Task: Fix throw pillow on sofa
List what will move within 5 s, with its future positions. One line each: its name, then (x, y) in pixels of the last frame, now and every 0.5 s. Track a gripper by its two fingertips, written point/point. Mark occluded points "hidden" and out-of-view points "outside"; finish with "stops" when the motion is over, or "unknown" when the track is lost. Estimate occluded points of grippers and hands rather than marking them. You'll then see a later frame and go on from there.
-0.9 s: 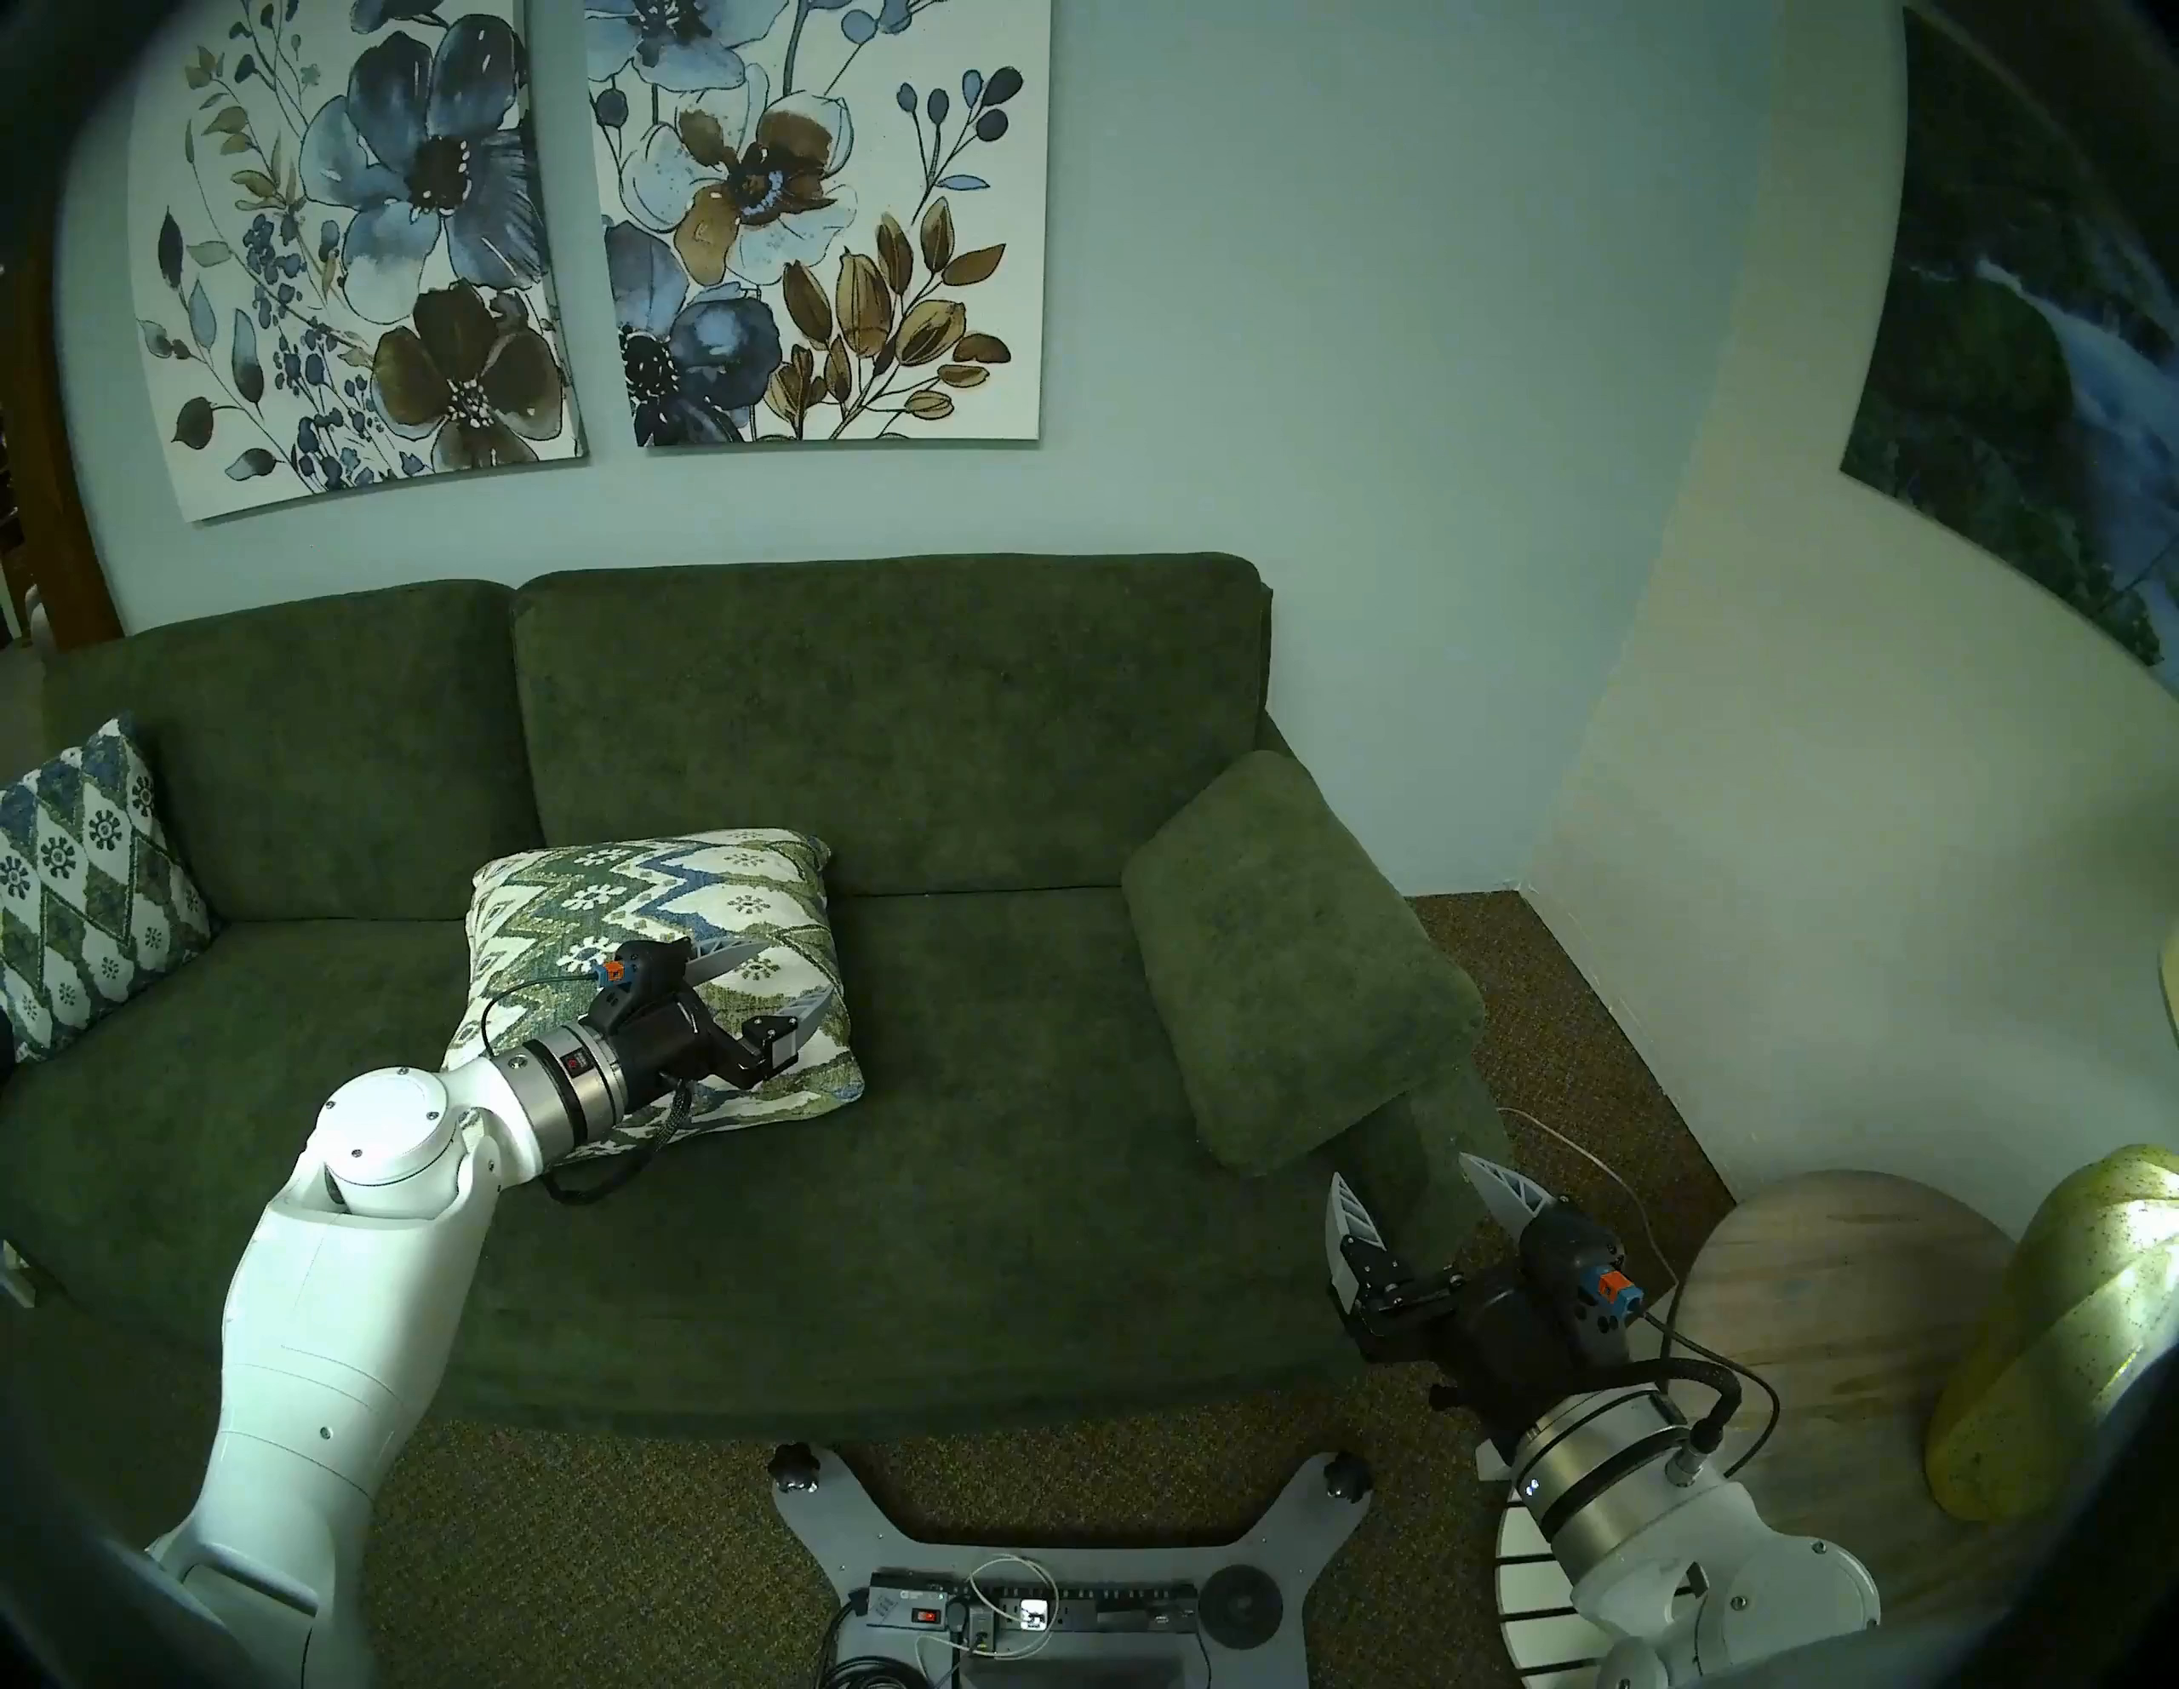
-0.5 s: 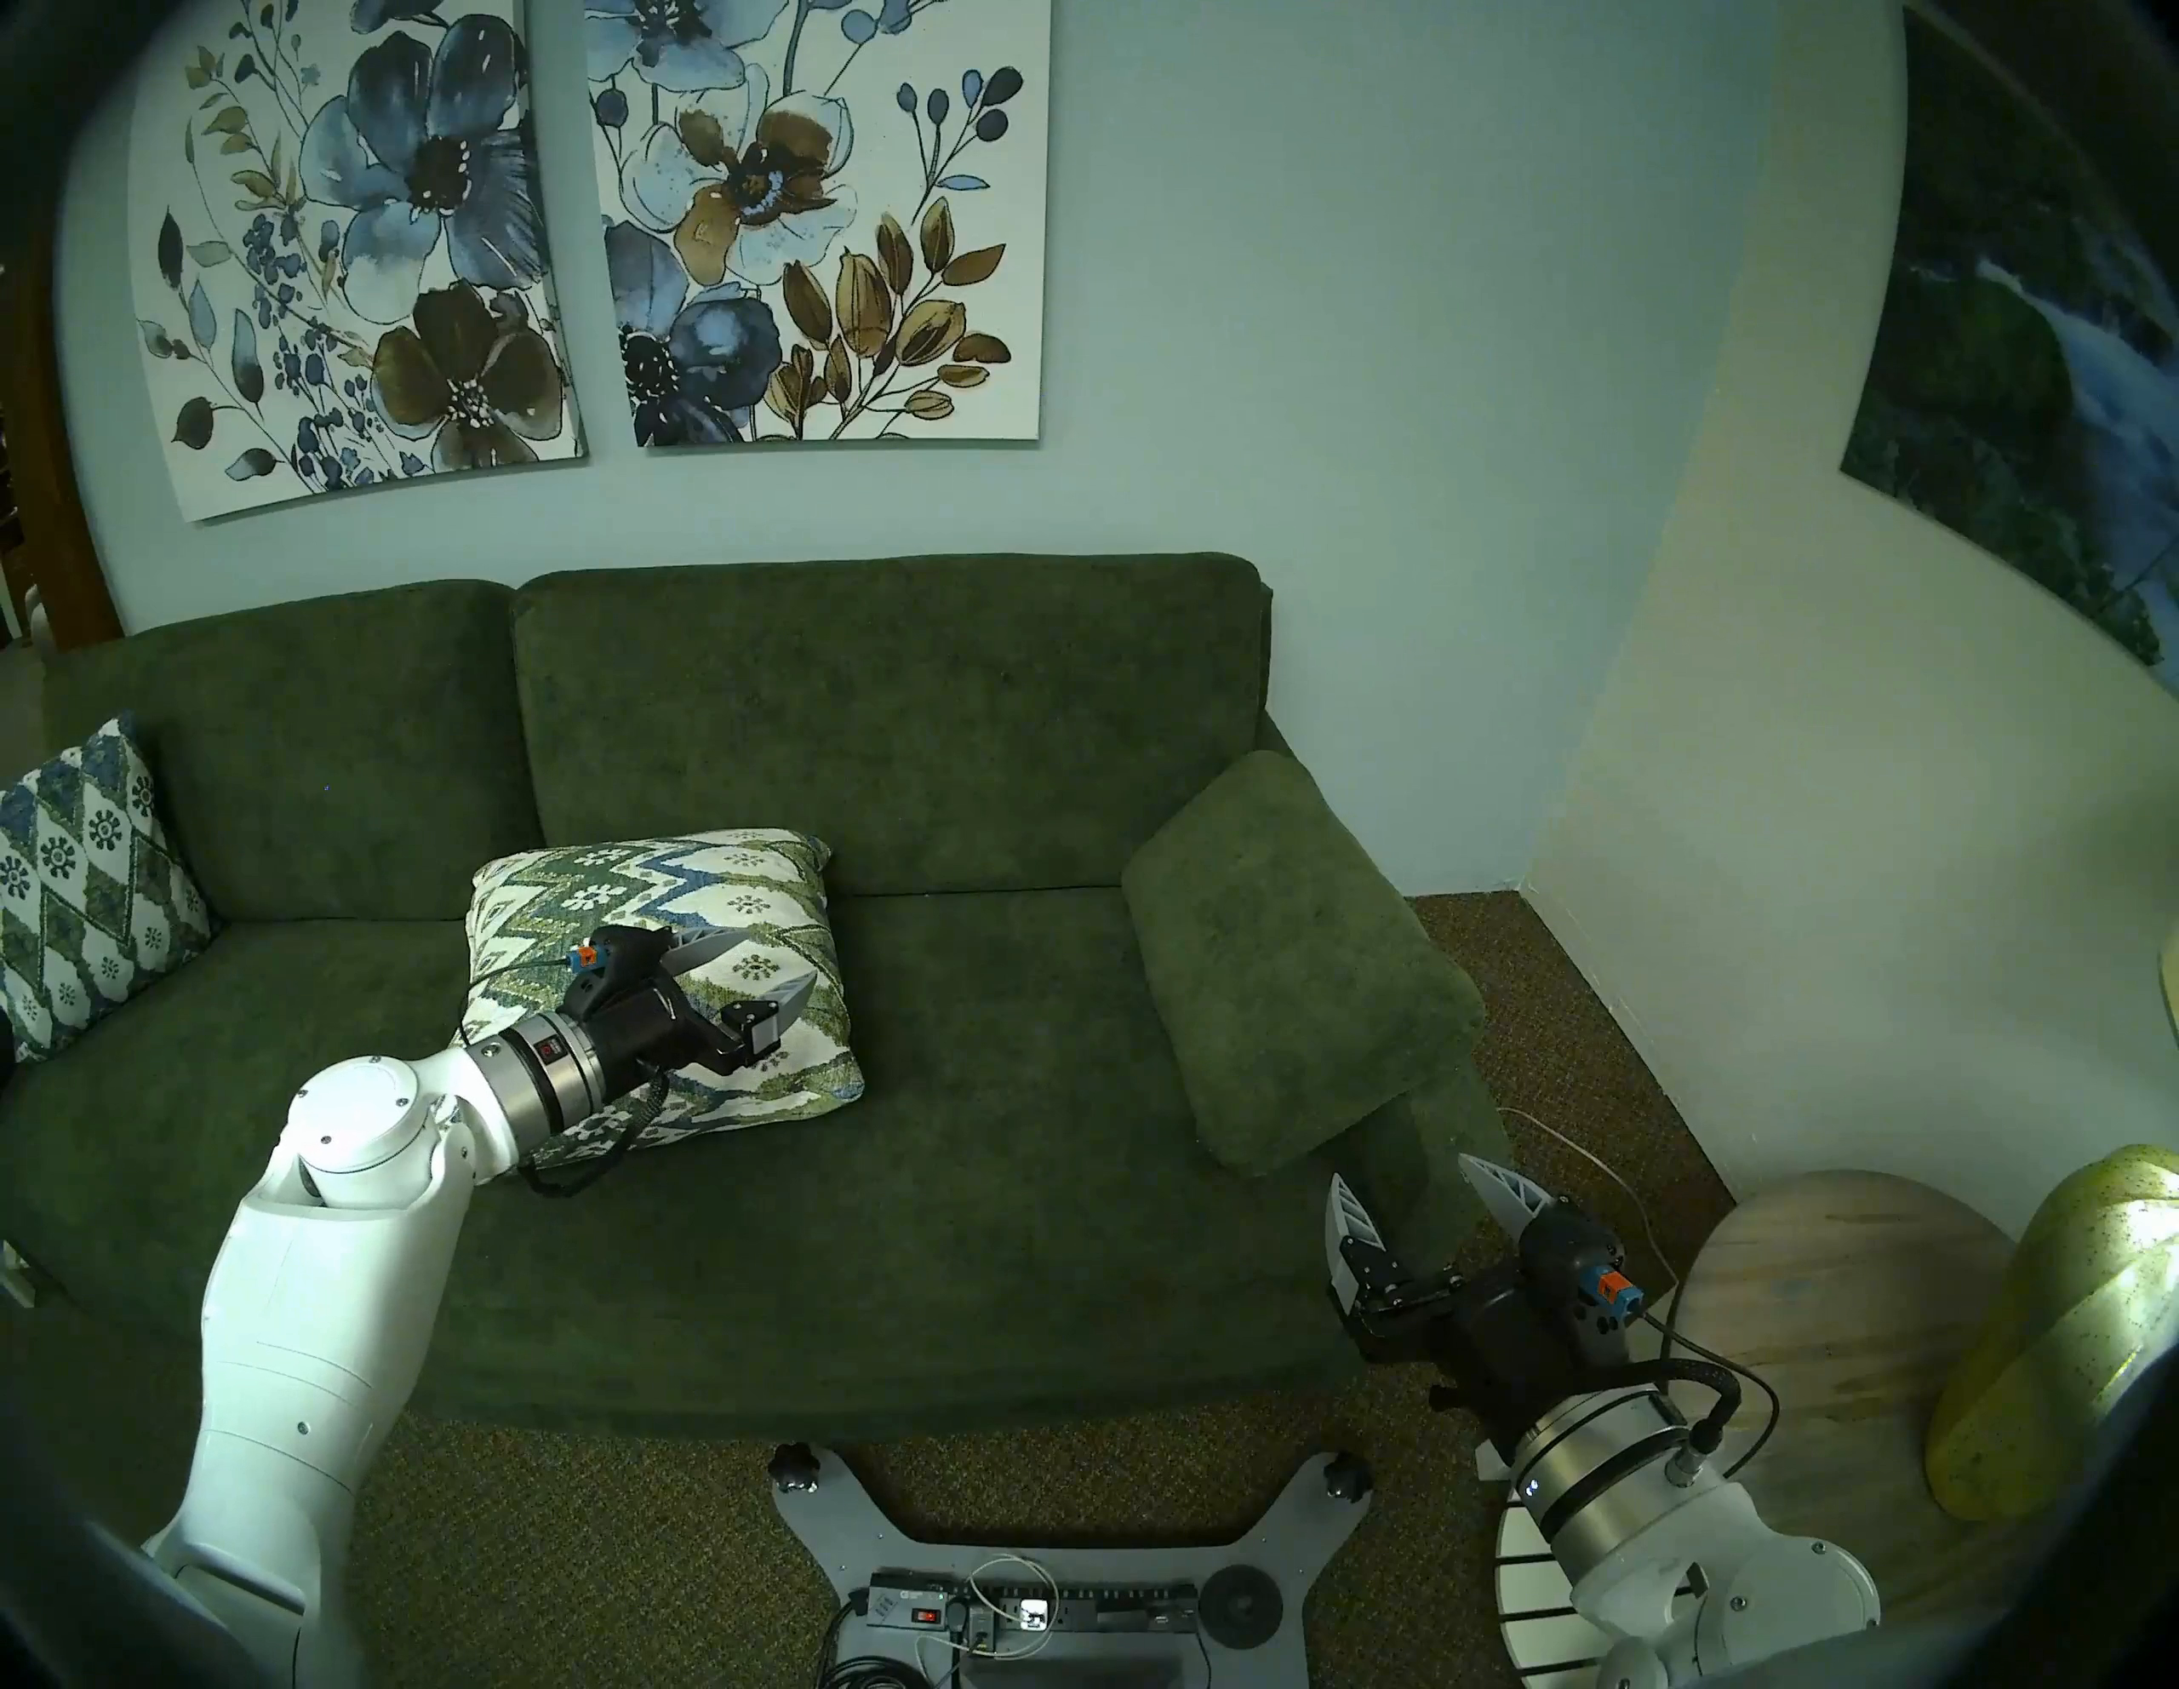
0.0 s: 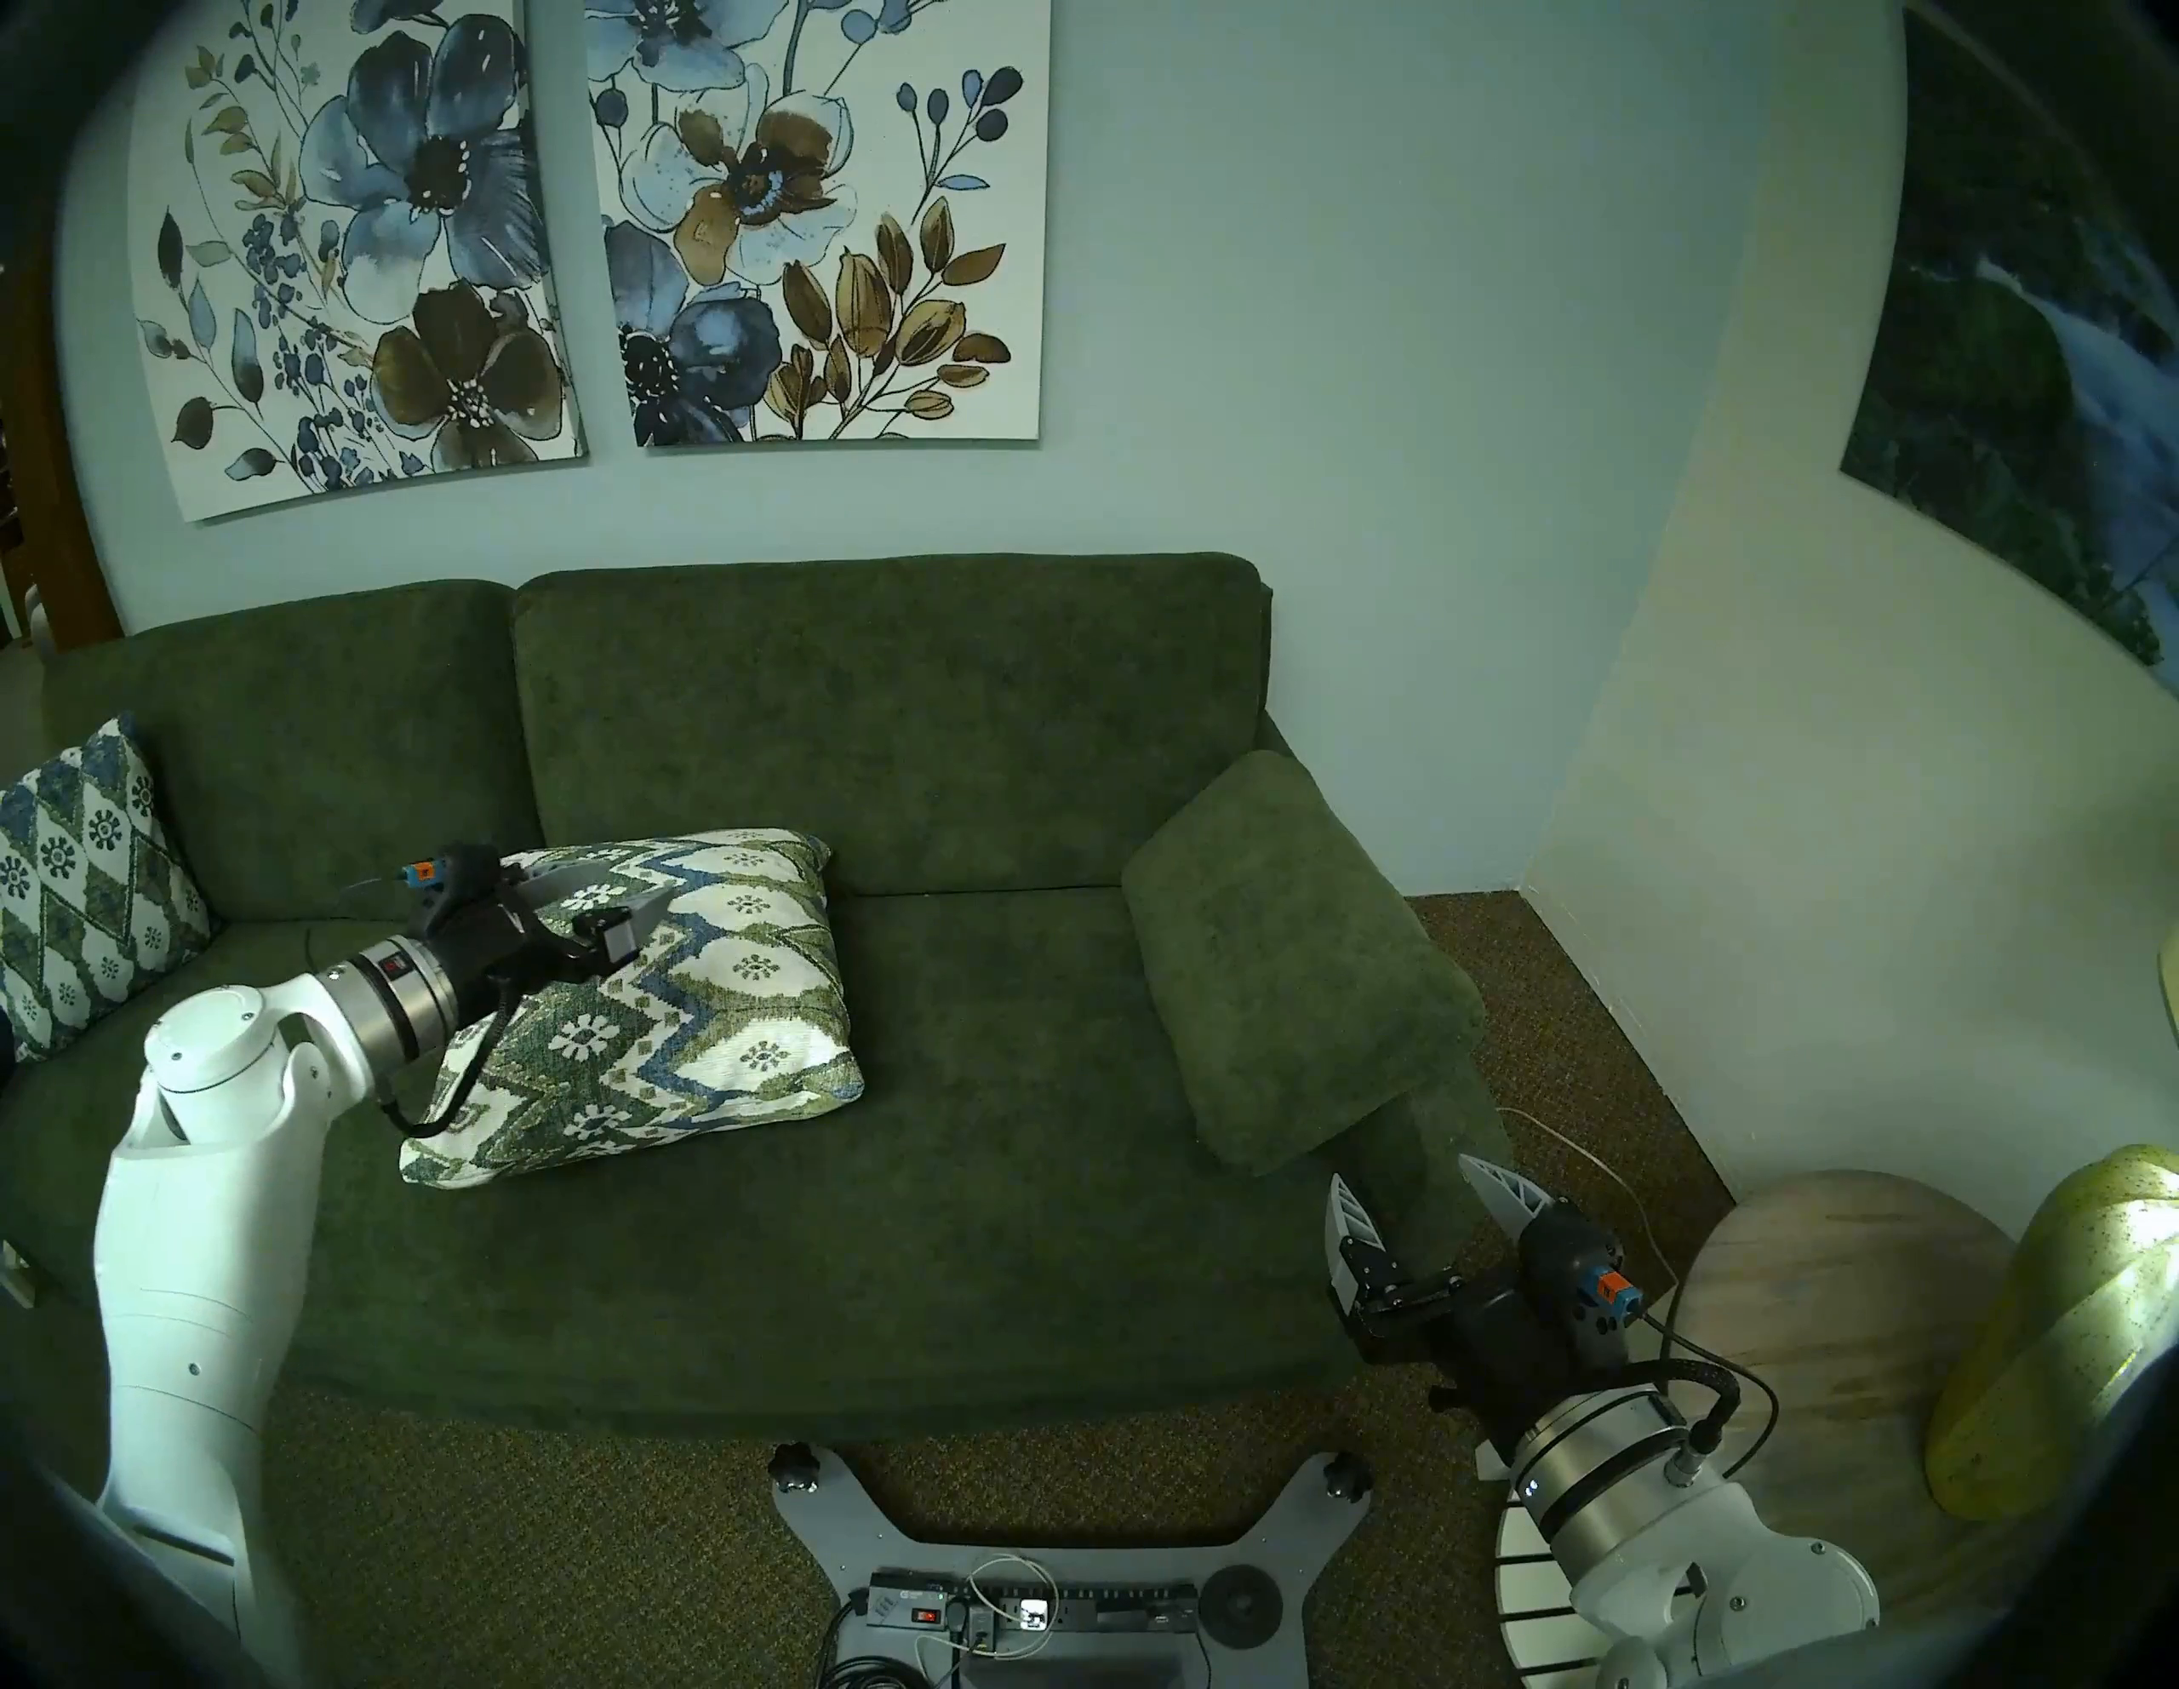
zigzag patterned throw pillow: (643, 998) (643, 998) (643, 998) (643, 998) (643, 998) (643, 998) (642, 1000) (646, 998) (670, 967) (723, 928) (793, 933)
robot's left gripper: (563, 878)/(629, 905) (405, 931)/(464, 927) (317, 973)/(373, 959) (265, 1042)/(322, 1023) (304, 1071)/(357, 1043) (364, 1116)/(421, 1098) (402, 1140)/(465, 1129) (459, 1132)/(464, 1131) (483, 1025)/(485, 1024) (535, 825)/(537, 825) (631, 705)/(632, 706)

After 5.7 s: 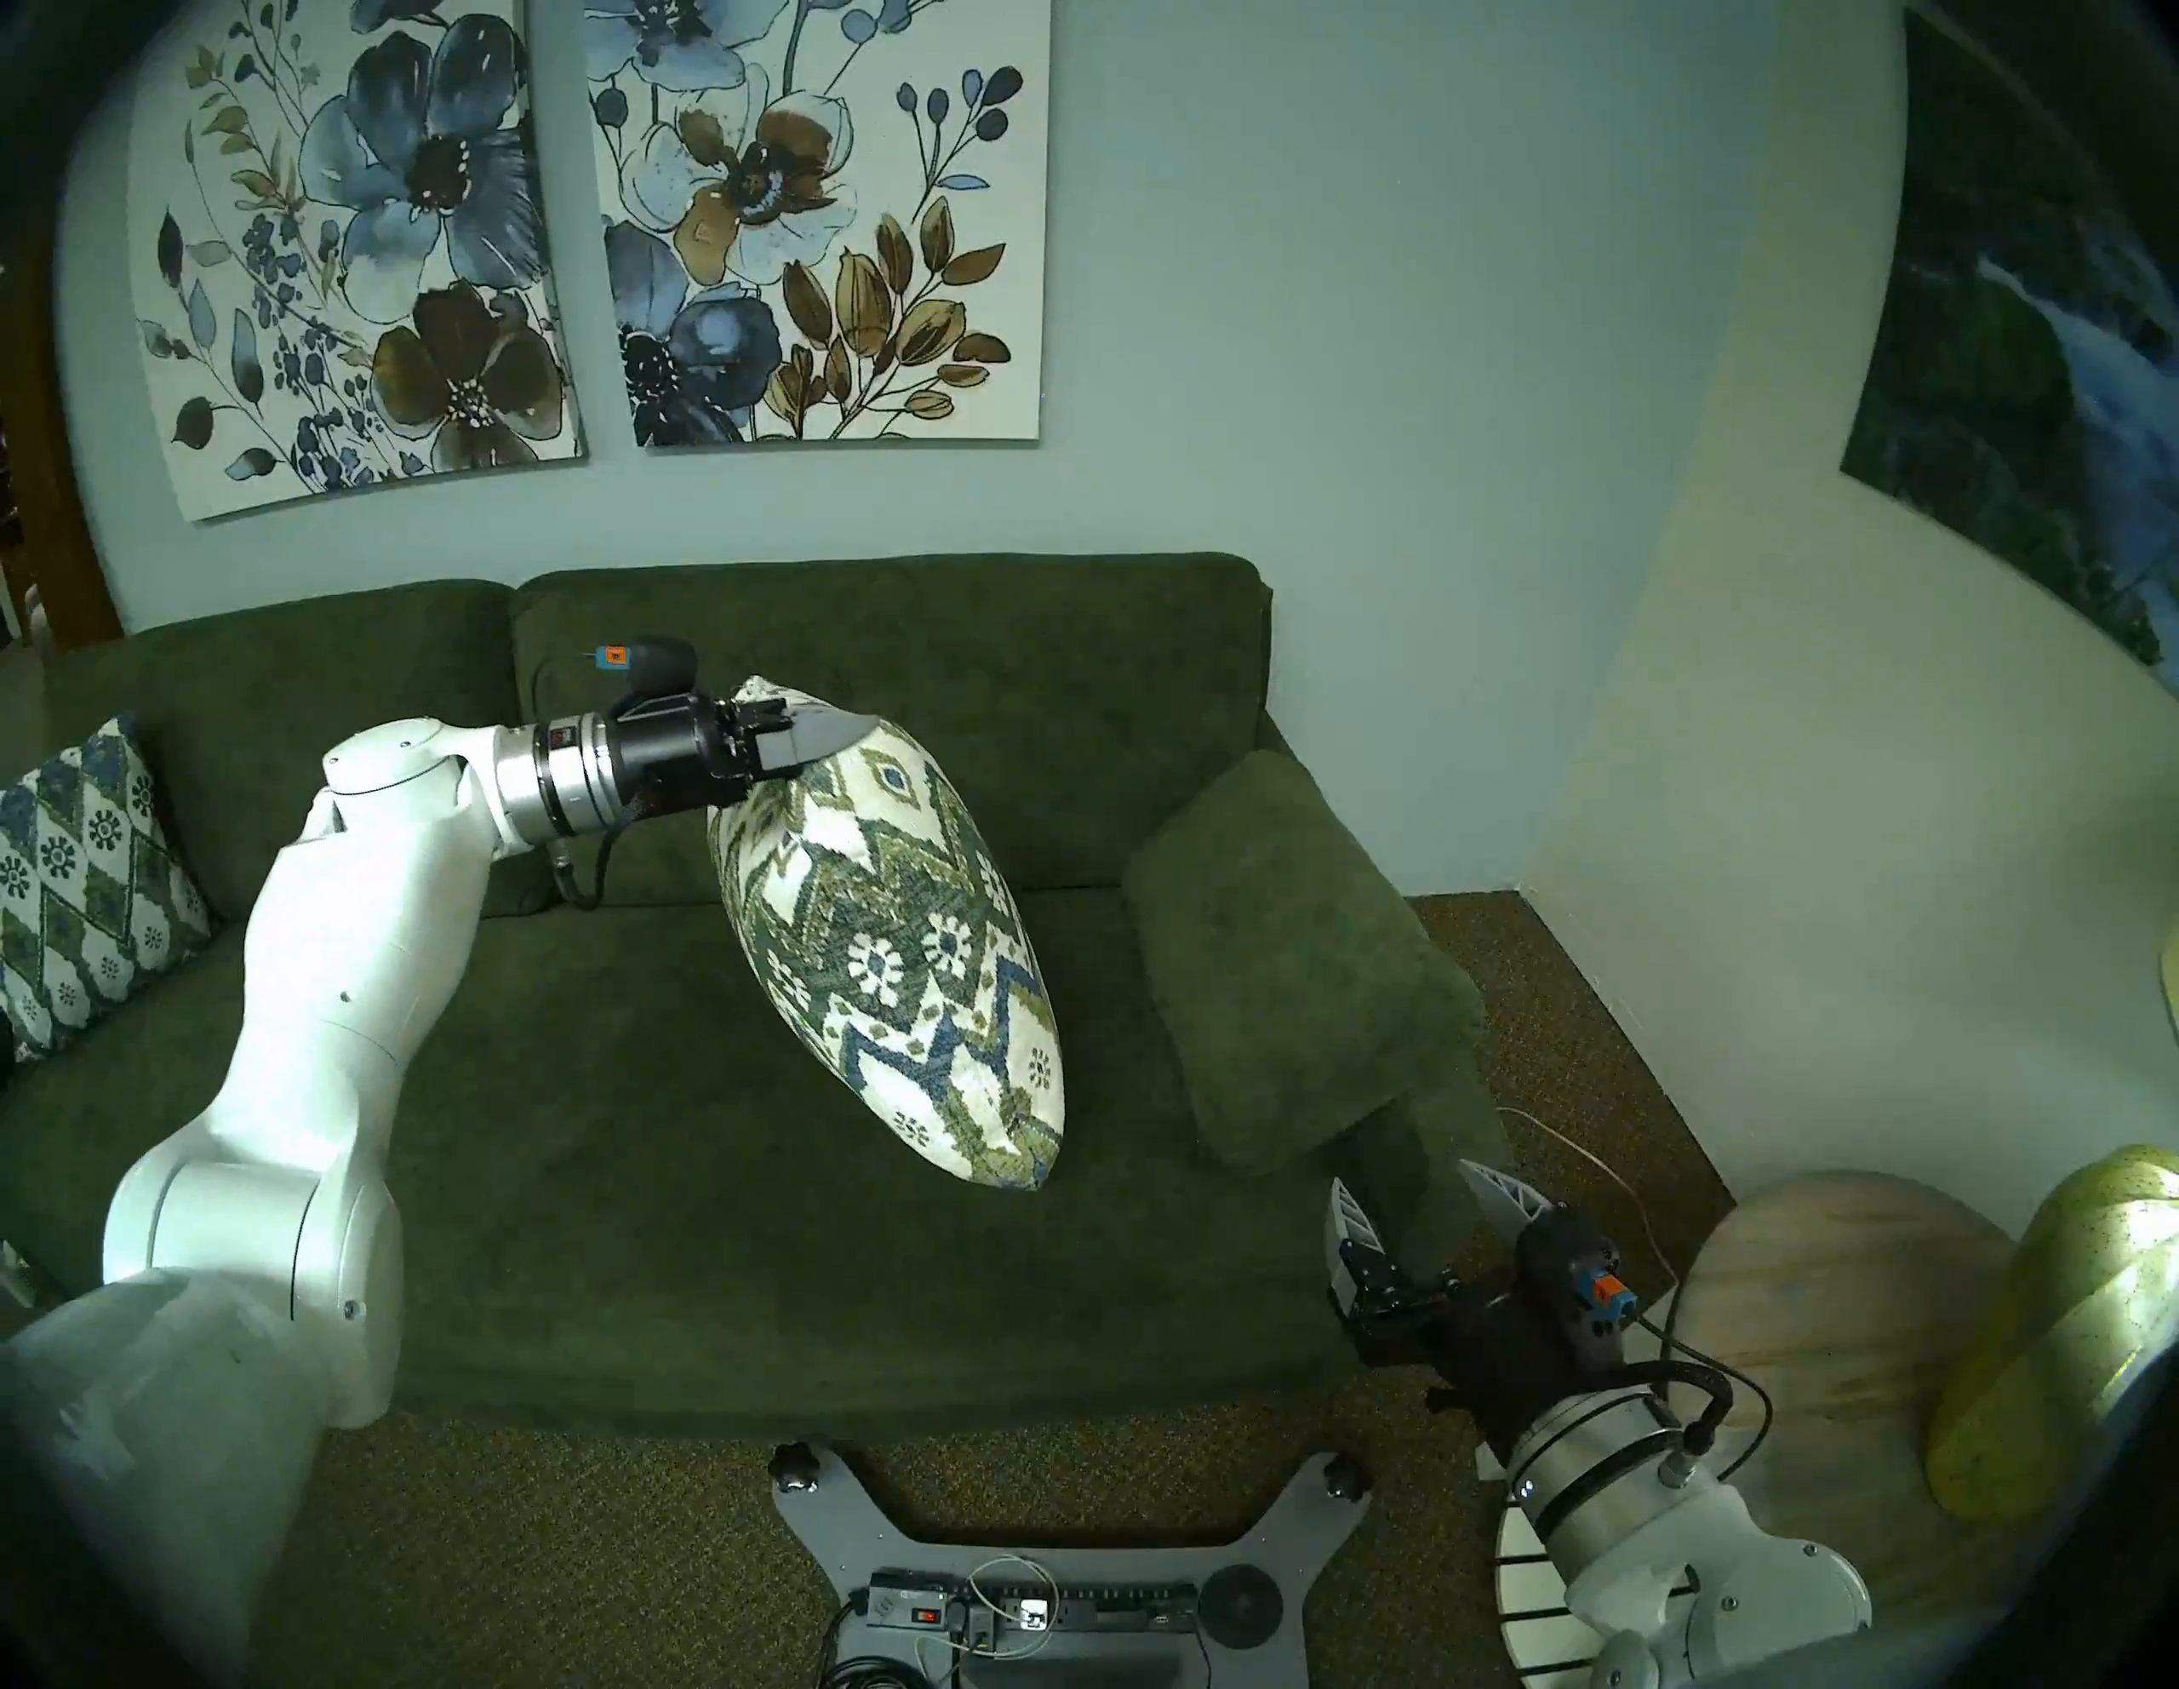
zigzag patterned throw pillow: (892, 940) (927, 964) (954, 947) (989, 936) (1013, 936) (1035, 933) (1056, 930) (1103, 906) stops
robot's left gripper: (813, 719)/(814, 720) (888, 787)/(888, 788) (951, 737)/(953, 738) (1053, 767)/(1056, 768) (1107, 787)/(1110, 788) (1141, 763)/(1193, 784) (1120, 750)/(1195, 775) (1073, 746)/(1144, 770) (856, 783)/(920, 809) (658, 876)/(717, 907) (631, 927)/(682, 981)

